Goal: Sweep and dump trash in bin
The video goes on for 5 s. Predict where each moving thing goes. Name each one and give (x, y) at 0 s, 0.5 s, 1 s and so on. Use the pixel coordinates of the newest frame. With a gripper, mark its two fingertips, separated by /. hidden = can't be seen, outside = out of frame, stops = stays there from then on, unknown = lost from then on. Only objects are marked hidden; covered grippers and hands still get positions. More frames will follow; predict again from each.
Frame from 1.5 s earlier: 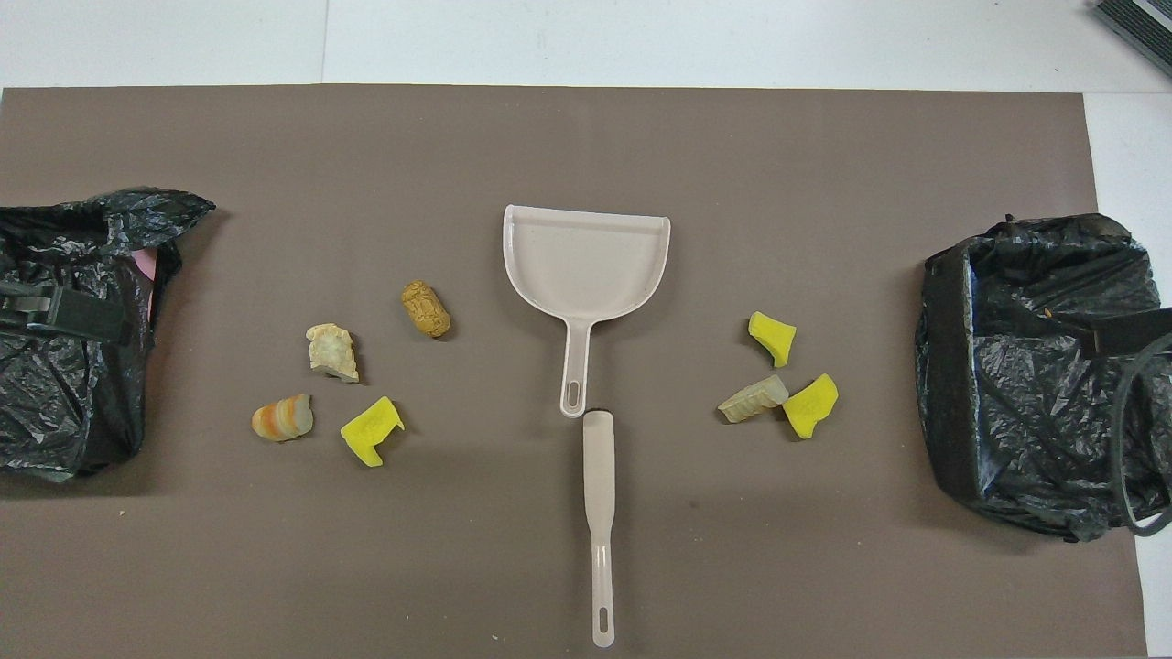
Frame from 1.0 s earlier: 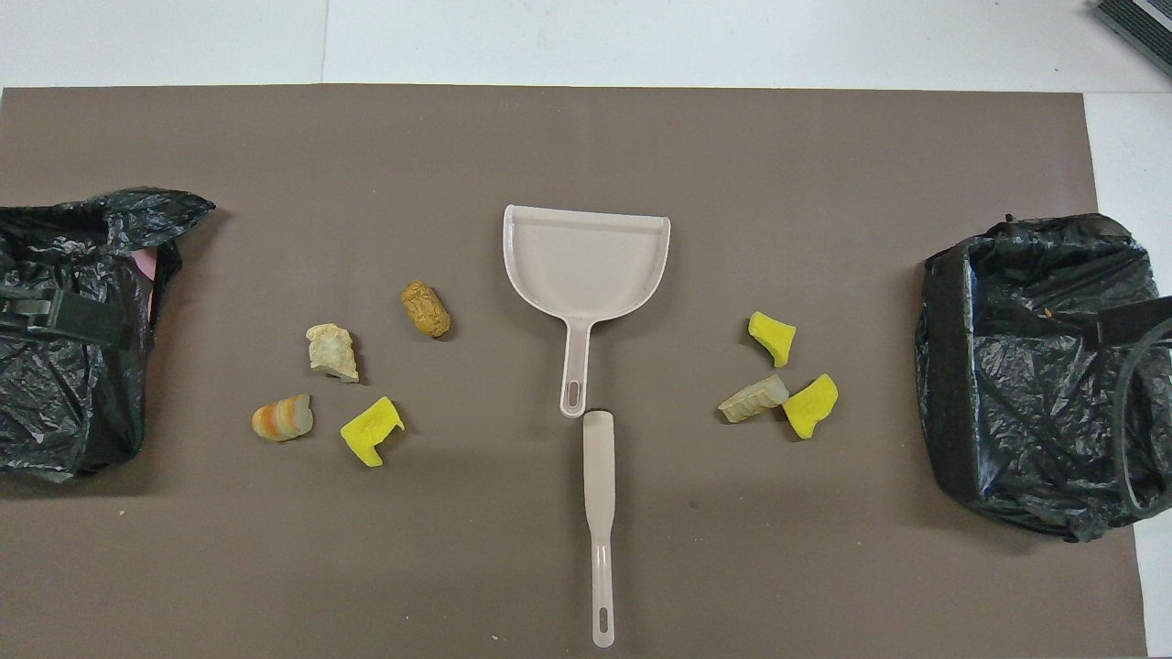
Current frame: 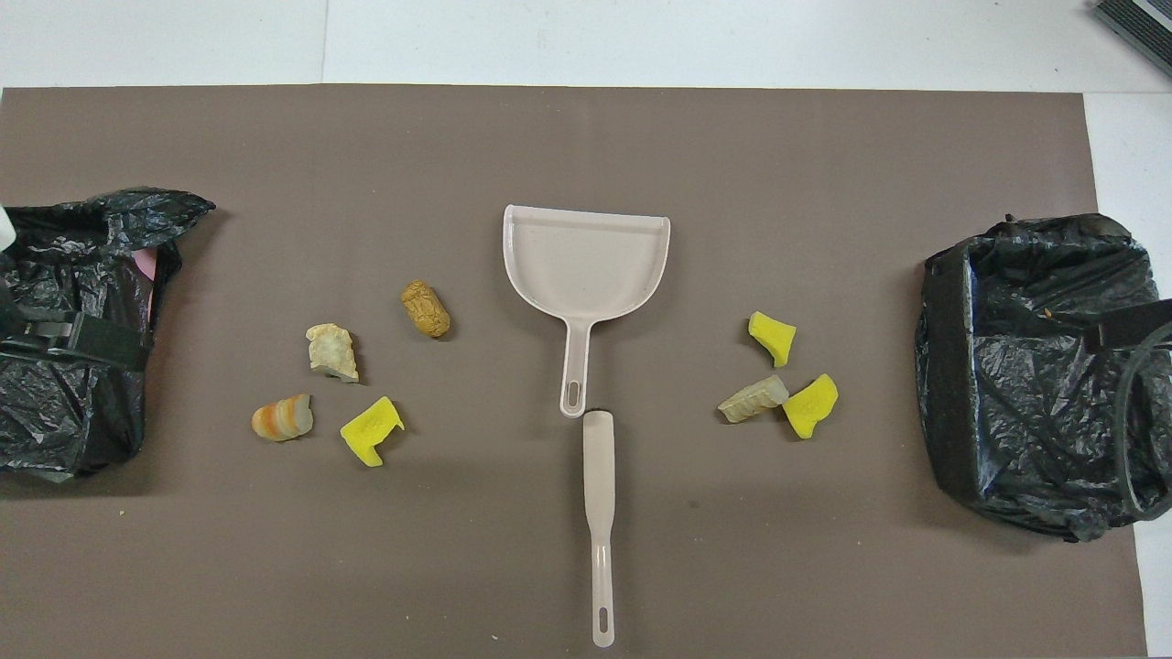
beige hand brush: (599, 518) (599, 518) (599, 518) (599, 518) (599, 518) (599, 518) (599, 518) (602, 520) (543, 519) (438, 501) (331, 527)
robot's left gripper: (136, 359)/(35, 352) (221, 374)/(128, 360) (306, 393)/(222, 373) (437, 440)/(361, 420) (551, 508)/(480, 489) (620, 558)/(551, 538) (631, 578)/(566, 557) (605, 555)/(586, 549) (552, 564)/(533, 560) (445, 534)/(422, 535) (354, 549)/(331, 559)
robot's right gripper: outside/(1094, 337) outside/(1092, 340) outside/(1093, 343) outside/(1094, 347) outside/(1094, 348) outside/(1093, 349) outside/(1095, 351) outside/(1095, 354) outside/(1094, 354) (1097, 331)/(994, 327) (781, 309)/(699, 296)

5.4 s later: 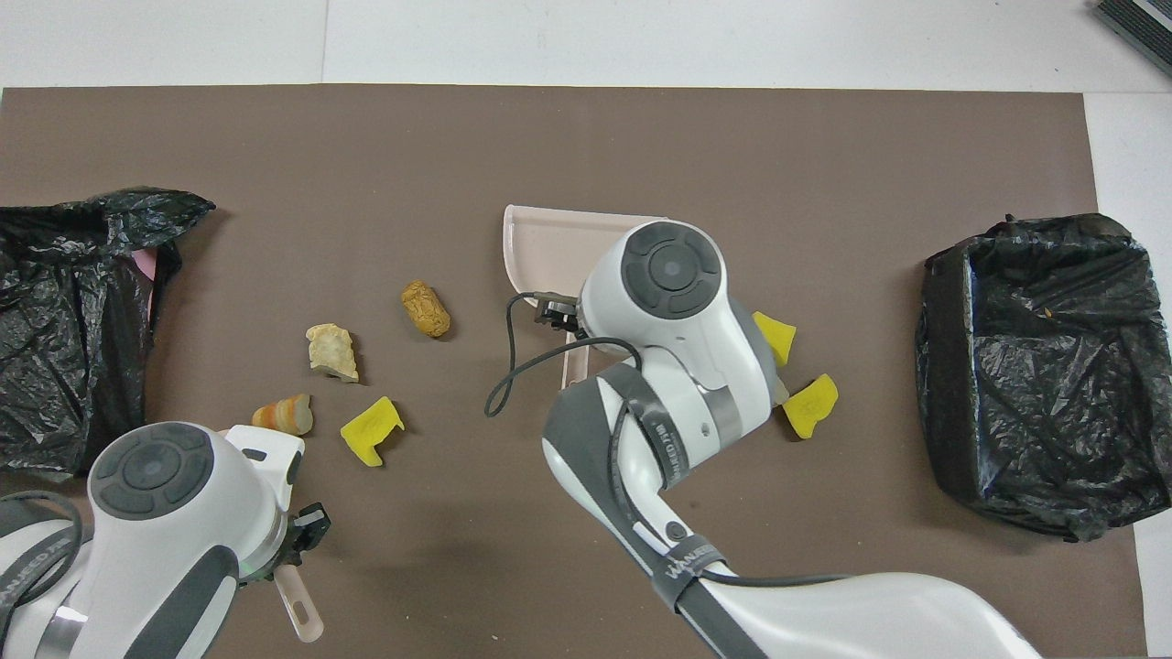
beige dustpan: (584, 275) (584, 275) (576, 260) (600, 261) (615, 312) (576, 371) (568, 381) stops
beige hand brush: (253, 536) (276, 507) (312, 480) (338, 460) (362, 448) (417, 437) (471, 429) (432, 394) (297, 341) (284, 351) (369, 351)
orange-striped bread piece: (282, 417) (282, 417) (327, 402) (360, 390) (383, 380) (438, 369) (510, 366) (546, 365) stops
pale cream food chunk: (331, 351) (331, 351) (335, 349) (339, 344) (345, 334) (348, 328) (348, 329) (348, 329) (348, 329) (348, 329) (414, 328)
large notched yellow sponge piece: (372, 430) (372, 430) (375, 430) (383, 427) (405, 416) (459, 407) (523, 410) (548, 413) stops
robot's left gripper: (292, 554)/(271, 567) (309, 530)/(290, 542) (355, 503)/(337, 512) (368, 482)/(349, 490) (385, 477)/(367, 484) (439, 458)/(421, 464) (508, 468)/(489, 470) (456, 422)/(436, 425) (307, 379)/(287, 379) (289, 387)/(270, 385) (375, 389)/(357, 384)
robot's right gripper: (626, 340)/(558, 325) (605, 364)/(540, 352) (587, 360)/(561, 358) (671, 326)/(651, 338) (725, 330)/(719, 353) (668, 365)/(666, 388) (662, 383)/(660, 405) (663, 384)/(660, 406) stops

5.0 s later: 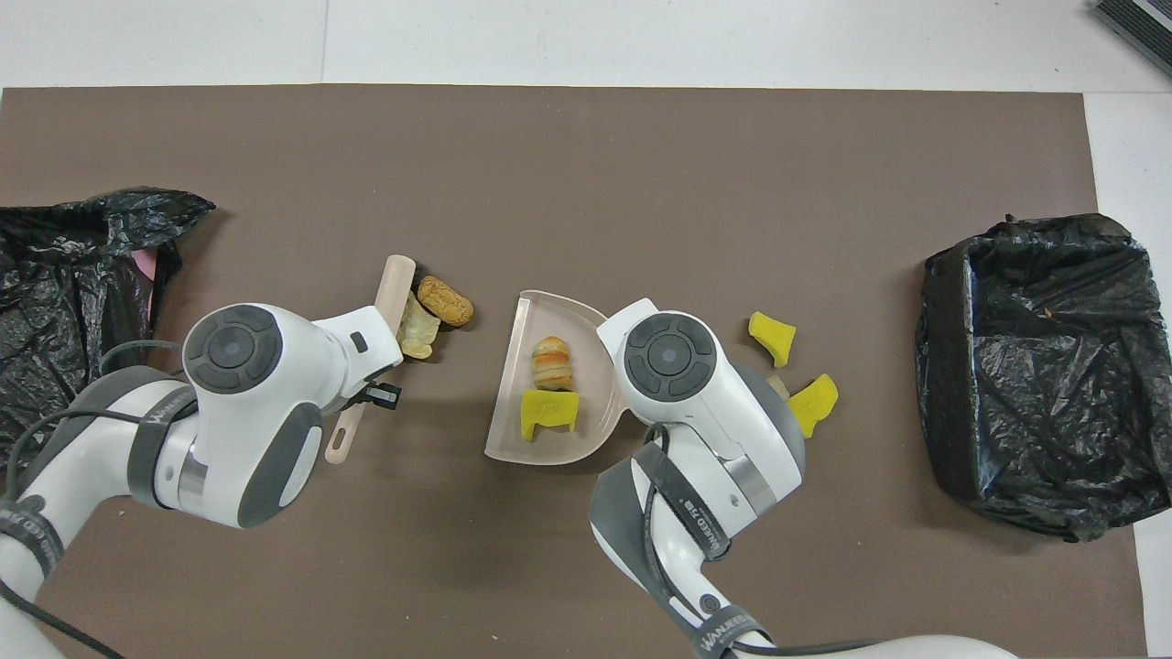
beige dustpan: (564, 381) (566, 379) (566, 379) (572, 374) (669, 333) (895, 324) (1089, 365) (1127, 387) (1133, 399) (1137, 401) (1146, 404)
beige hand brush: (372, 351) (455, 390) (475, 402) (447, 414) (417, 436) (476, 492) (534, 538) (545, 546) stops
orange-striped bread piece: (551, 362) (561, 378) (573, 384) (580, 378) (672, 340) (888, 333) (1093, 372) (1117, 391) (1059, 402) (1042, 408) (1024, 417)
pale cream food chunk: (416, 328) (503, 361) (530, 369) (534, 367) (626, 321) (840, 309) (1040, 350) (1055, 378) (996, 374) stops
brown oval nugget: (445, 300) (569, 342) (591, 342) (595, 337) (695, 294) (917, 279) (1120, 316) (1113, 331) (1023, 340) (1018, 342) (1027, 355)
large notched yellow sponge piece: (549, 412) (535, 428) (538, 432) (540, 426) (625, 388) (838, 381) (1046, 422) (1088, 447) (1102, 456) (1104, 452) (1056, 456)
robot's left gripper: (378, 390)/(361, 385) (449, 431)/(433, 422) (474, 445)/(456, 439) (465, 447)/(445, 448) (431, 468)/(411, 473) (508, 536)/(487, 538) (555, 582)/(536, 584) (572, 570)/(508, 579) (530, 467)/(459, 484) (424, 353)/(348, 363) (332, 313)/(247, 316)
robot's right gripper: (668, 392)/(663, 413) (669, 393)/(665, 415) (669, 393)/(665, 415) (670, 392)/(665, 414) (774, 357)/(767, 381) (1035, 351)/(1026, 377) outside outside outside outside outside

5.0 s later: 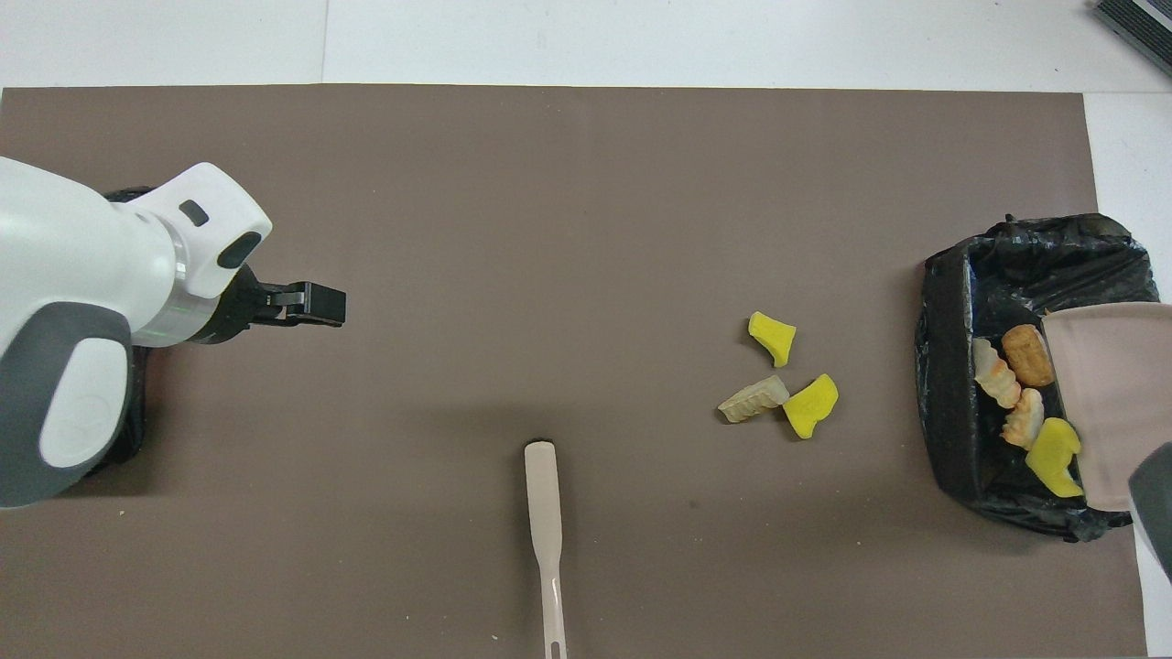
beige dustpan: (1146, 405) (1141, 406) (968, 350) (824, 275) (681, 240) (600, 239) (536, 242) (530, 251) stops
robot's left gripper: (328, 312)/(243, 315) (192, 303)/(96, 299) (148, 314)/(49, 307) (141, 314)/(42, 307) (137, 315)/(37, 307) (137, 315)/(37, 308) (137, 315)/(37, 308) (137, 315)/(37, 308) (140, 311)/(40, 303) (278, 300)/(186, 280) (388, 295)/(307, 273)
robot's right gripper: outside outside (1142, 386)/(1129, 418) (922, 364)/(898, 384) (722, 347)/(697, 353) (571, 332)/(547, 331) (541, 339)/(519, 338) (565, 341)/(502, 339) (587, 393)/(513, 393) (588, 537)/(513, 546) (597, 603)/(525, 614)

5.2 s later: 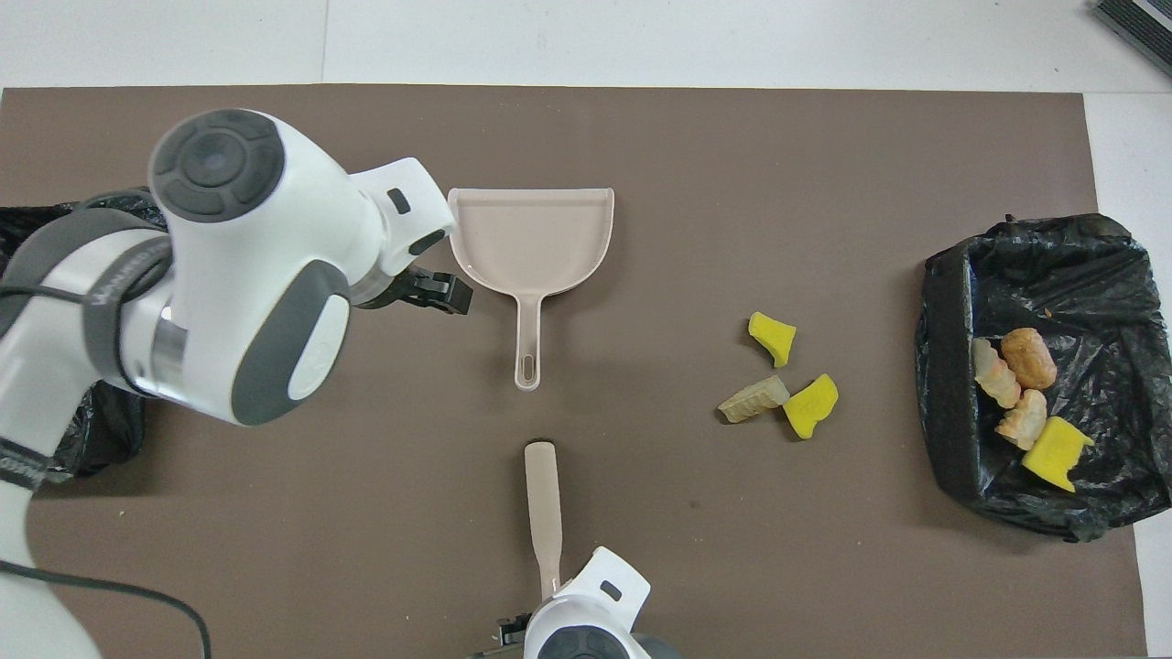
beige dustpan: (529, 253) (529, 253) (529, 253) (528, 246) (518, 243) (517, 262) (516, 304) (517, 361) (530, 390) (542, 401) (528, 373)
beige hand brush: (546, 546) (546, 546) (557, 543) (620, 518) (774, 450) (862, 408) (827, 410) (747, 416) (671, 425) (629, 433) (680, 446)
small yellow sponge piece: (773, 337) (773, 337) (773, 337) (773, 337) (773, 337) (773, 337) (758, 342) (700, 352) (626, 362) (564, 370) (546, 341)
tan food chunk: (753, 399) (753, 399) (753, 399) (753, 399) (753, 399) (753, 399) (750, 399) (699, 403) (616, 406) (544, 408) (528, 382)
yellow sponge wedge: (809, 405) (809, 405) (809, 405) (809, 405) (809, 405) (809, 405) (787, 416) (723, 427) (636, 436) (556, 445) (543, 419)
robot's left gripper: (452, 300)/(374, 283) (529, 315)/(459, 304) (554, 341)/(491, 333) (533, 335)/(510, 332) (500, 325)/(477, 319) (448, 337)/(429, 321) (406, 334)/(399, 311) (410, 388)/(407, 364) (428, 420)/(427, 397) (439, 424)/(437, 401) (433, 414)/(430, 391)
robot's right gripper: (600, 610)/(531, 621) (588, 610)/(542, 618) (571, 606)/(551, 609) (616, 580)/(596, 584) (791, 510)/(769, 512) (904, 468)/(883, 470) (857, 458)/(837, 462) (768, 470)/(750, 473) (662, 498)/(644, 501) (633, 506)/(613, 508) (723, 527)/(701, 529)

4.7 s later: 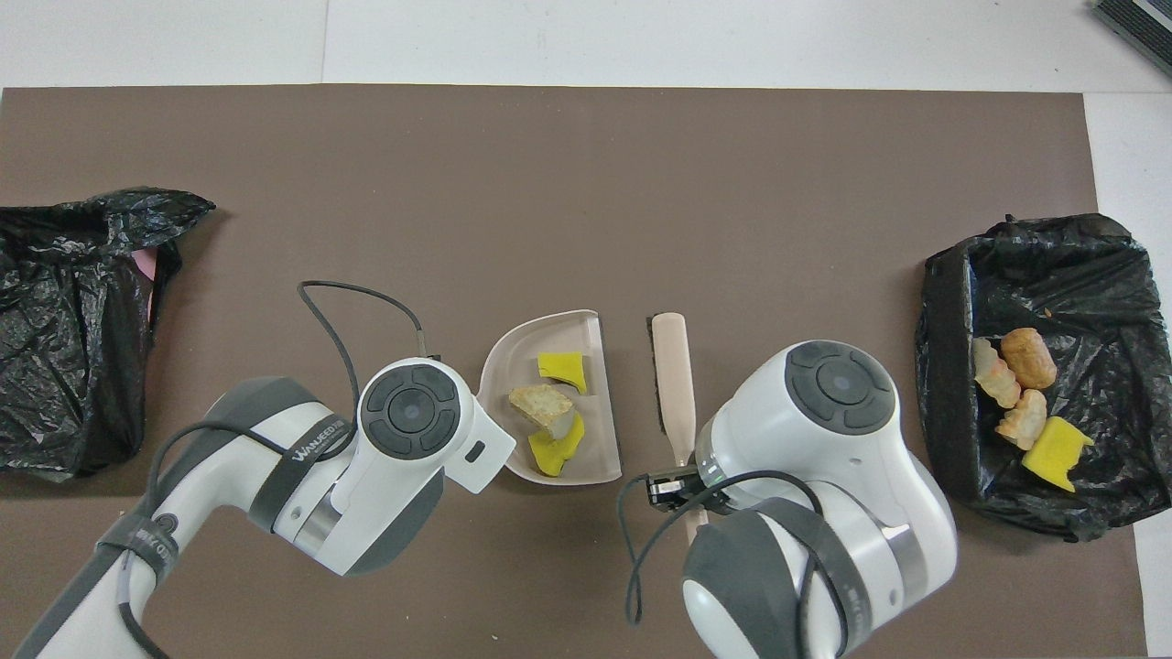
beige dustpan: (542, 401) (521, 360) (473, 315) (375, 280) (244, 288) (113, 322) (52, 325) (14, 320) (6, 308) hidden hidden
beige hand brush: (681, 427) (679, 454) (650, 494) (597, 532) stops
small yellow sponge piece: (562, 370) (539, 328) (490, 281) (394, 244) (271, 251) (143, 282) (58, 292) hidden hidden hidden hidden
tan food chunk: (544, 408) (521, 370) (470, 326) (372, 293) (244, 300) (111, 334) hidden hidden (6, 382) (11, 388) (15, 392)
yellow sponge wedge: (555, 445) (537, 406) (491, 366) (394, 335) (264, 344) (133, 378) (53, 372) (2, 369) (20, 415) (31, 426) (31, 428)
robot's left gripper: (439, 424)/(437, 401) (423, 401)/(419, 378) (361, 357)/(355, 332) (239, 321)/(235, 294) (106, 324)/(103, 297) outside outside outside outside outside outside
robot's right gripper: (692, 502)/(671, 504) (714, 542)/(691, 543) (668, 582)/(646, 583) (609, 604)/(589, 605) (614, 605)/(594, 606) (627, 599)/(579, 602) (644, 541)/(572, 542) (719, 400)/(643, 390) (808, 343)/(729, 329) (1001, 300)/(907, 287) outside/(1077, 310)

